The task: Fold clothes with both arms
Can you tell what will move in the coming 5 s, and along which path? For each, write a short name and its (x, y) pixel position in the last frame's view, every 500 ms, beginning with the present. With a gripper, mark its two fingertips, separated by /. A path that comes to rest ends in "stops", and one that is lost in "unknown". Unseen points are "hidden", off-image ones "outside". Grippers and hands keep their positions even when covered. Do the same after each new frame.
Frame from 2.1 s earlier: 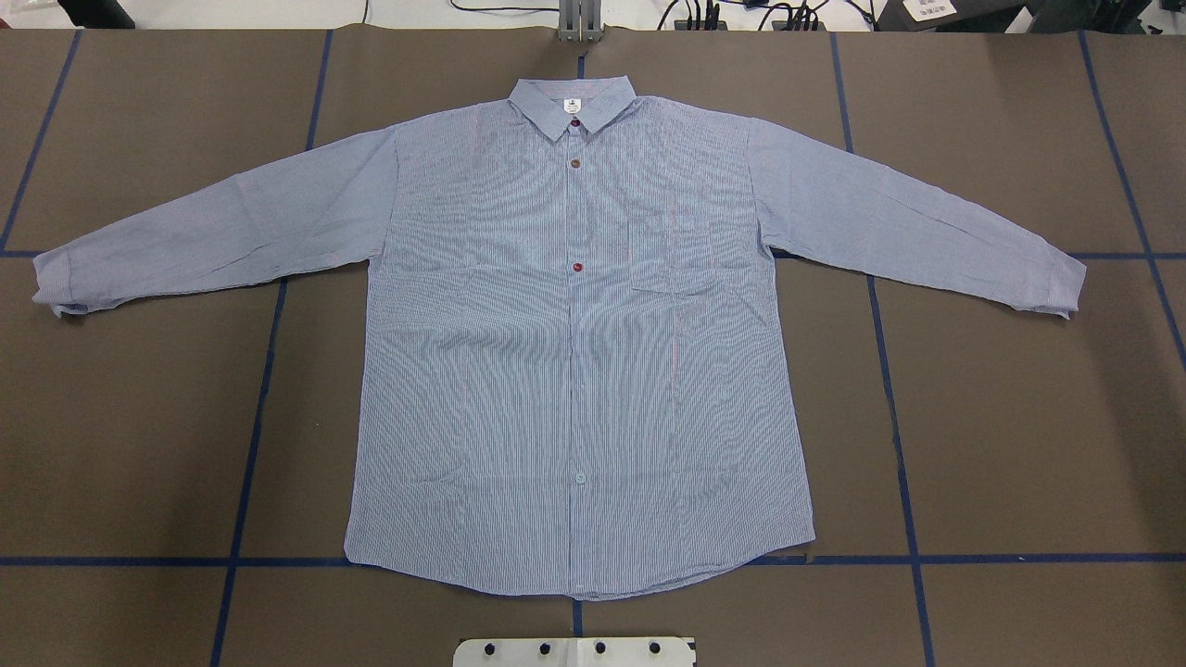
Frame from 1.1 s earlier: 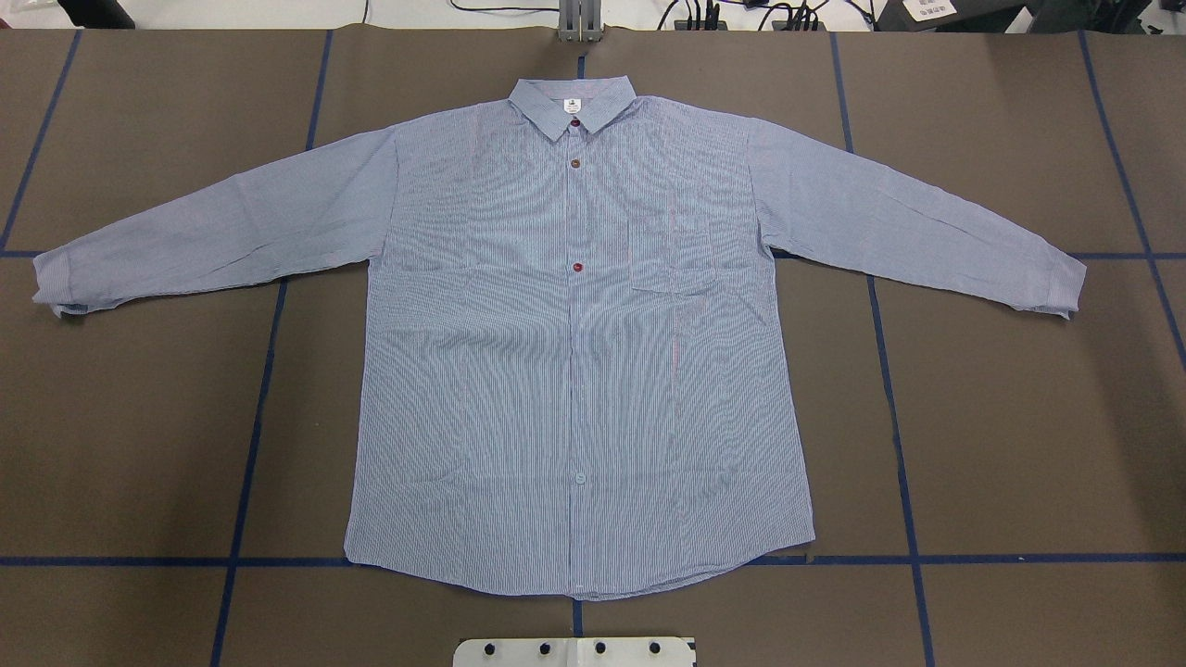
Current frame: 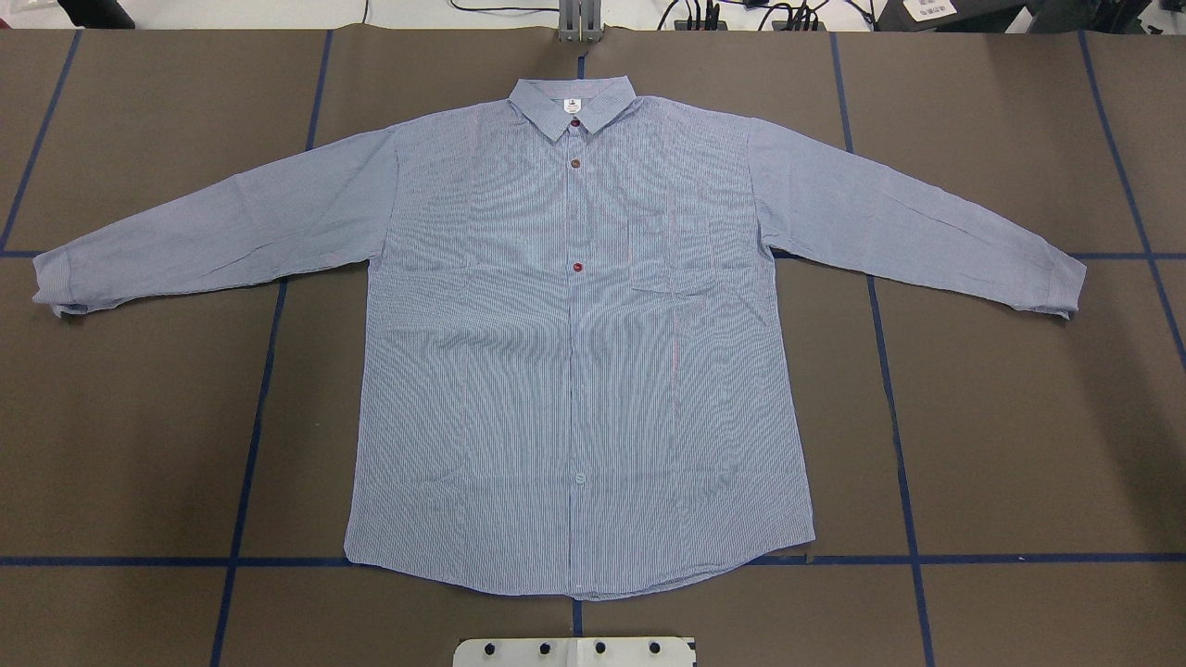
robot's right gripper: outside outside (1122, 272)/(1179, 267) (1068, 281)/(1125, 274) (1041, 289)/(1098, 285) (1040, 301)/(1097, 300) (1030, 304)/(1087, 302) (1032, 306)/(1083, 305) (1037, 309)/(1079, 308) (1041, 310)/(1067, 309) (1040, 302)/(1055, 301)

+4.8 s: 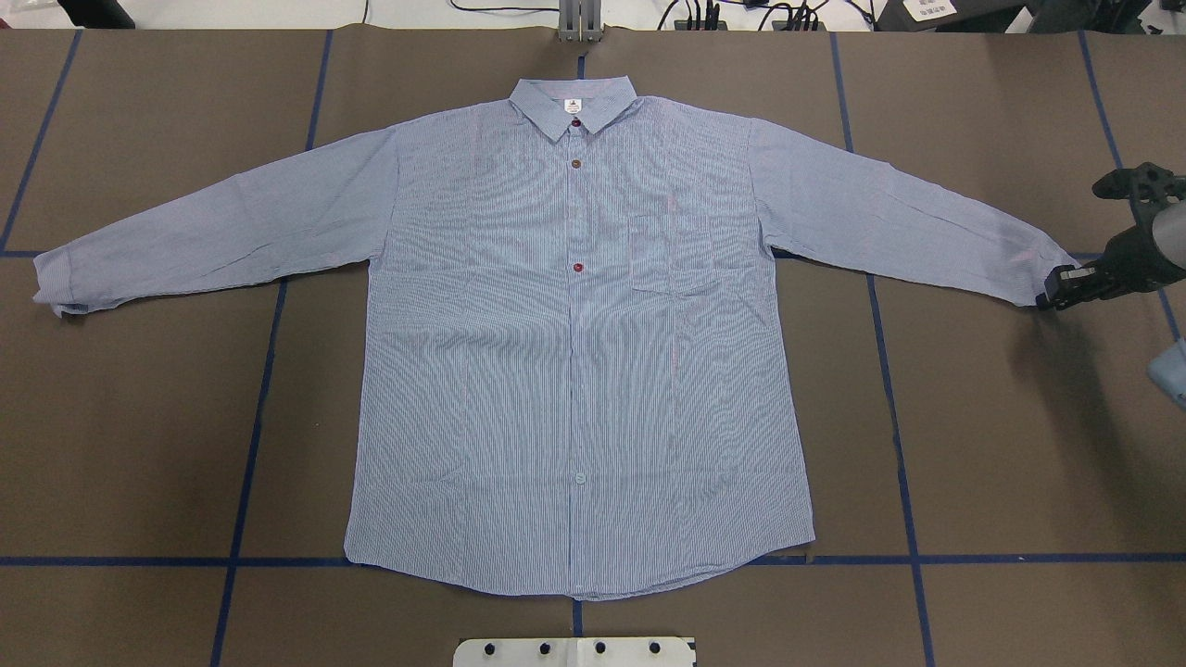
blue striped shirt: (569, 324) (567, 324) (563, 322) (552, 324) (541, 327) (533, 330) stops
robot's right gripper: (1040, 304)/(1057, 304) (1042, 293)/(1046, 293) (1014, 259)/(1017, 259) (920, 179)/(923, 178) (790, 121)/(793, 121) (682, 87)/(686, 86) (625, 105)/(629, 104) (608, 137)/(611, 136) (571, 170)/(575, 169) (520, 208)/(524, 206) (482, 238)/(508, 227)

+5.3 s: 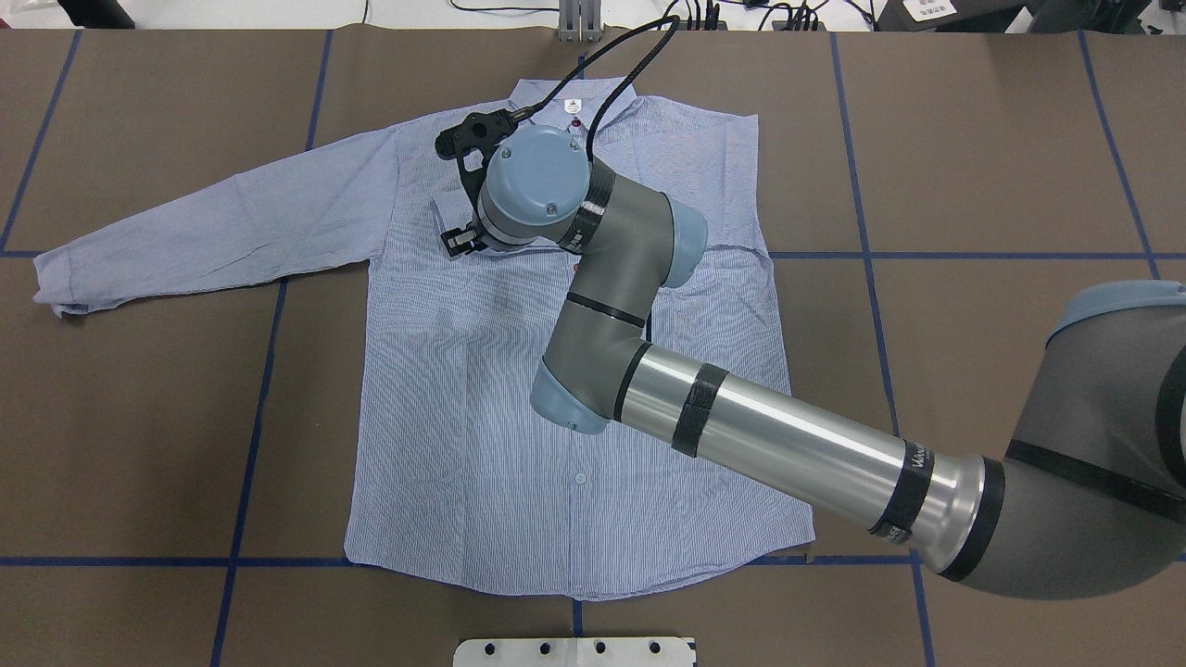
robot's left gripper: outside outside outside outside/(19, 251) outside/(55, 275) (4, 300)/(64, 288) (19, 306)/(73, 296) (39, 304)/(64, 299) (39, 304)/(65, 299) (47, 300)/(64, 297) (64, 292)/(65, 291)
robot's right gripper: (471, 246)/(518, 225) (471, 242)/(534, 216) (516, 212)/(587, 193) (610, 185)/(688, 173) (670, 185)/(750, 176) stops

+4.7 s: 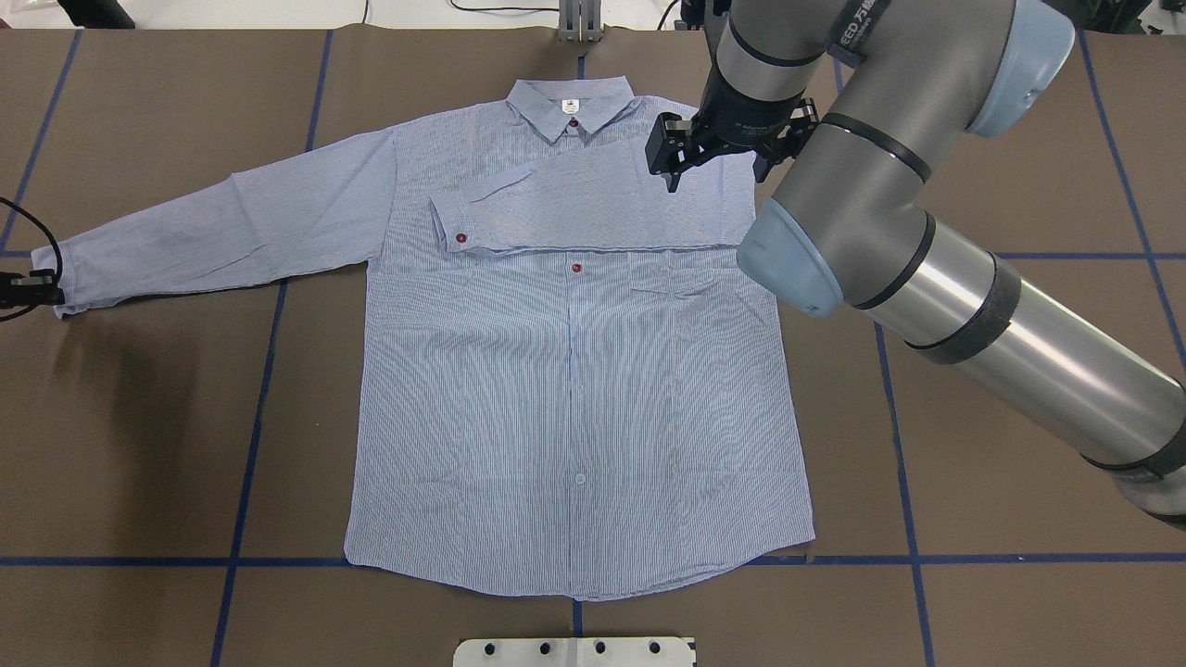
blue striped shirt: (528, 335) (530, 335) (541, 338) (551, 341) (563, 345) (568, 348) (574, 351) stops
robot's left gripper: (57, 298)/(58, 297) (73, 282)/(74, 282) (115, 238)/(116, 238) (206, 153)/(207, 153) (329, 137)/(330, 136) (438, 122)/(440, 122) (515, 123)/(516, 123) (562, 152)/(563, 152) (575, 184)/(576, 183) (587, 243)/(588, 243) (618, 283)/(619, 283)
robot's right gripper: (673, 186)/(753, 177) (677, 185)/(757, 175) (691, 178)/(771, 169) (706, 171)/(786, 165) (740, 173)/(820, 171) (805, 170)/(885, 174) (825, 164)/(907, 169) (830, 167)/(911, 173) (838, 174)/(918, 180) (842, 177)/(922, 184) (847, 170)/(928, 177)

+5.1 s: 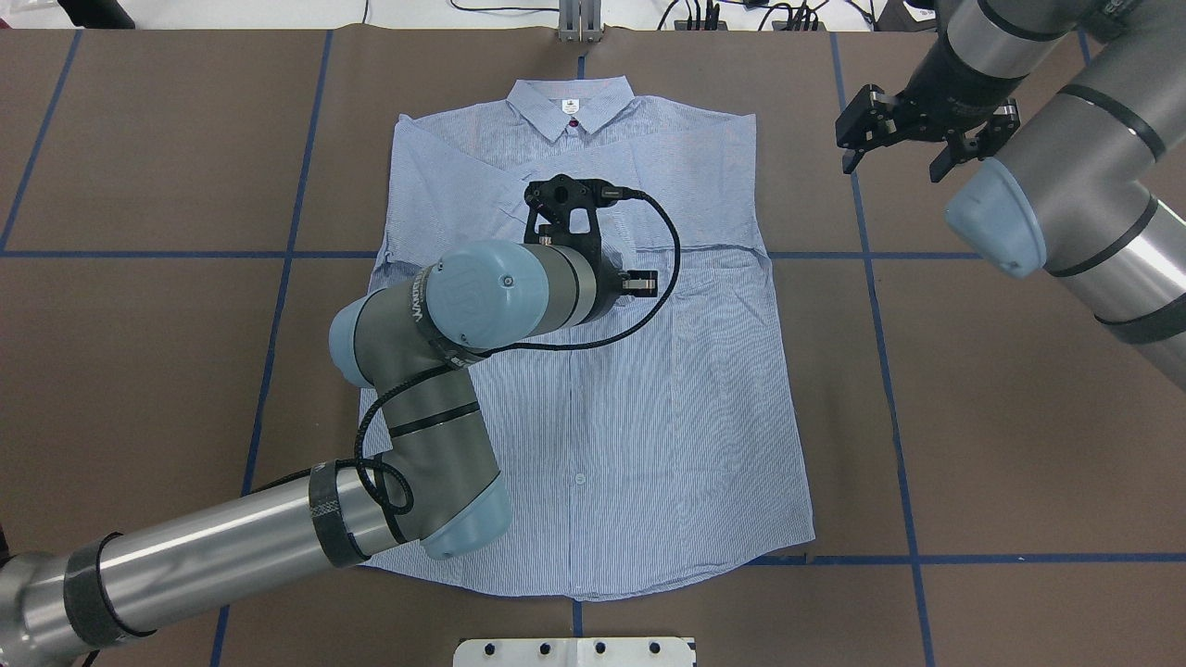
robot's left gripper: (625, 280)/(626, 280) (639, 273)/(640, 273) (656, 271)/(669, 271) (632, 268)/(700, 270) (600, 211)/(668, 209) (556, 134)/(576, 132) (499, 87)/(499, 87) (455, 91)/(456, 91) (426, 99)/(427, 99) (400, 117)/(400, 117) (398, 114)/(399, 114)

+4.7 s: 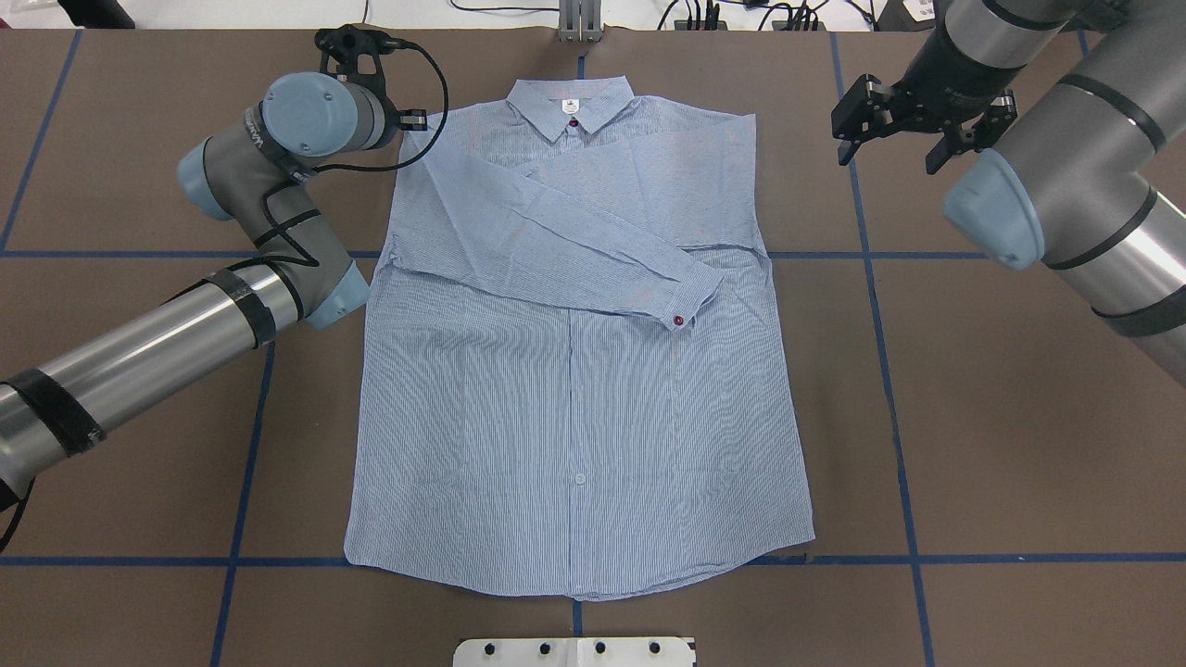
robot's left gripper: (396, 121)/(397, 121) (403, 103)/(403, 104) (421, 102)/(421, 102) (425, 124)/(425, 124) (409, 136)/(409, 136) (404, 137)/(404, 137) (388, 112)/(390, 112) (360, 112)/(387, 116) (309, 156)/(373, 160) (266, 222)/(336, 215) (251, 295)/(322, 283)
robot's right gripper: (844, 160)/(924, 167) (845, 159)/(926, 166) (846, 158)/(926, 165) (846, 158)/(927, 165) (846, 158)/(927, 165) (846, 157)/(927, 165) (846, 157)/(927, 165) (846, 157)/(927, 165) (872, 185)/(954, 193) (898, 255)/(978, 260) (874, 358)/(946, 363)

